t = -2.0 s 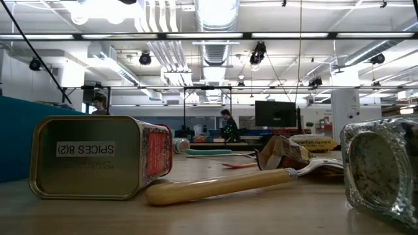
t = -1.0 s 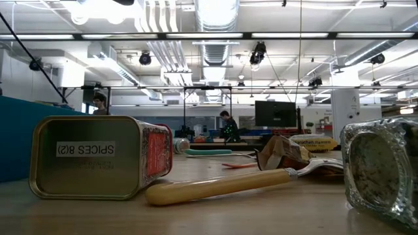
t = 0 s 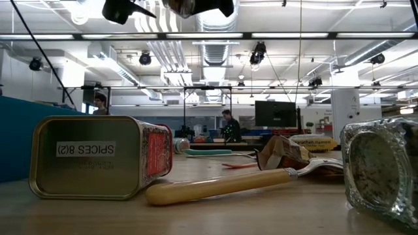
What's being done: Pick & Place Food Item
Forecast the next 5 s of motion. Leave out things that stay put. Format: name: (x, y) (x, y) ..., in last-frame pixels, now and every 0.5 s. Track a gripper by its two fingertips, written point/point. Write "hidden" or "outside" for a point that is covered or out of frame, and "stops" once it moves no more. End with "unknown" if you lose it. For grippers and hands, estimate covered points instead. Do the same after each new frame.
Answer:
small spice bottle: (180, 5) (177, 5) (175, 4) (173, 3) (174, 3) (175, 3) (150, 10) (122, 39) (106, 83) (102, 111) hidden
robot's left gripper: (156, 18)/outside (164, 21)/outside (173, 19)/outside (174, 13)/outside (171, 13)/outside (173, 9)/outside (166, 9)/outside (113, 55)/(126, 46) (97, 102)/(110, 99) (88, 120)/(103, 118) (115, 129)/(128, 127)
robot's right gripper: outside/(185, 11) (174, 7)/(182, 18) (172, 3)/(179, 13) outside/(178, 10) outside/(179, 9) outside/(179, 7) outside/(181, 12) (177, 3)/(191, 24) outside/(199, 20) outside/(202, 15) outside/(202, 14)

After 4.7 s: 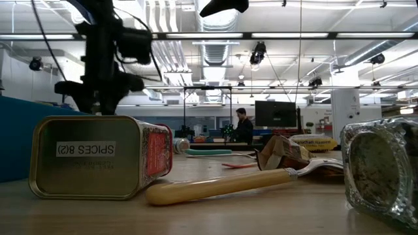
robot's left gripper: (93, 127)/(106, 127) (116, 132)/(128, 131) (117, 143)/(130, 142) (110, 151)/(123, 150) (105, 151)/(128, 150) (114, 129)/(136, 124) (130, 89)/(150, 75) (143, 60)/(159, 38) (143, 54)/(157, 30) stops
robot's right gripper: outside/(202, 15) outside/(203, 15) outside/(203, 14) outside/(203, 11) outside/(204, 12) outside/(208, 14) (228, 39)/(246, 47) (257, 66)/(270, 65) (290, 99)/(302, 98) (313, 127)/(327, 125) (317, 143)/(331, 143)

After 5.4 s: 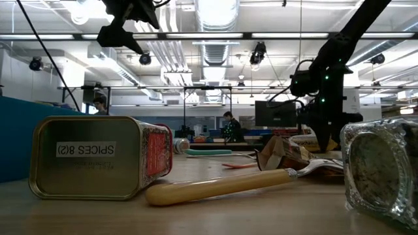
yellow ramen packet: (312, 143) (309, 129) (307, 116) (292, 85) (261, 29) (265, 12) (251, 2) hidden hidden hidden hidden
robot's left gripper: (142, 54)/(157, 29) (141, 54)/(157, 29) (147, 51)/(160, 26) (185, 18)/outside (198, 9)/outside outside (226, 0)/outside outside outside outside outside
robot's right gripper: (322, 150)/(333, 149) (325, 147)/(325, 147) (306, 119)/(306, 119) (289, 65)/(289, 65) outside outside outside outside outside outside outside

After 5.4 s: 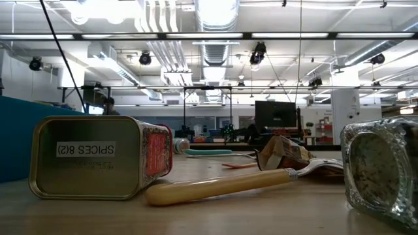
yellow ramen packet: hidden hidden hidden (150, 3) (82, 8) (71, 42) (60, 41) (52, 53) (44, 75) (41, 88) (38, 84)
robot's left gripper: outside outside outside outside outside (80, 15)/(80, 15) outside (63, 11)/(63, 11) (50, 38)/(50, 38) (24, 72)/(24, 72) (7, 59)/(18, 51)

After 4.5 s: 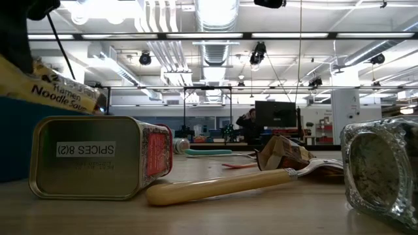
yellow ramen packet: (41, 88) (38, 84) (36, 81) stops
metal spoon: (227, 156) (227, 156) (227, 156) (227, 156) (227, 156) (227, 156) (227, 156) (227, 156) (227, 156) (236, 153) (244, 100)
robot's left gripper: (24, 72)/(24, 72) (7, 59)/(18, 51) (5, 28)/(34, 1) (99, 31)/(110, 8) (186, 56)/(189, 45) (174, 61)/(177, 50) (156, 38)/(159, 23) (146, 50)/(148, 37) (144, 51)/(146, 38) (144, 51)/(147, 38) (143, 50)/(151, 36)
robot's right gripper: outside outside outside/(256, 6) (245, 29)/(251, 54) outside/(259, 23) (265, 55)/(276, 71) (240, 117)/(252, 123) (239, 149)/(244, 149) (239, 167)/(244, 165) (241, 160)/(241, 160) (241, 109)/(241, 109)

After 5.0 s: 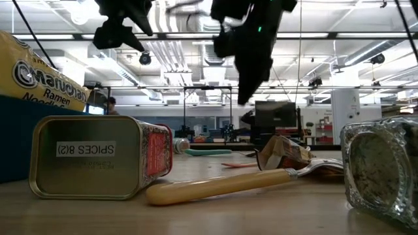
metal spoon: (244, 100) (242, 57) (237, 53) (234, 49) (231, 45) (228, 41) (219, 40) (183, 59) (142, 99) (127, 117) hidden
robot's left gripper: (143, 50)/(151, 36) (167, 40)/(178, 24) (185, 39)/(195, 23) (193, 40)/(203, 23) (194, 38)/(203, 21) (201, 26)/(201, 25) (194, 27)/(195, 26) (154, 49)/(155, 48) (120, 85)/(121, 84) (116, 105)/(116, 105) (119, 113)/(120, 113)
robot's right gripper: (241, 109)/(241, 109) (240, 62)/(240, 62) (237, 56)/(237, 56) (235, 52)/(235, 52) (229, 46)/(229, 46) (227, 43)/(227, 43) (226, 40)/(227, 43) (223, 33)/(229, 40) (226, 34)/(231, 41) stops

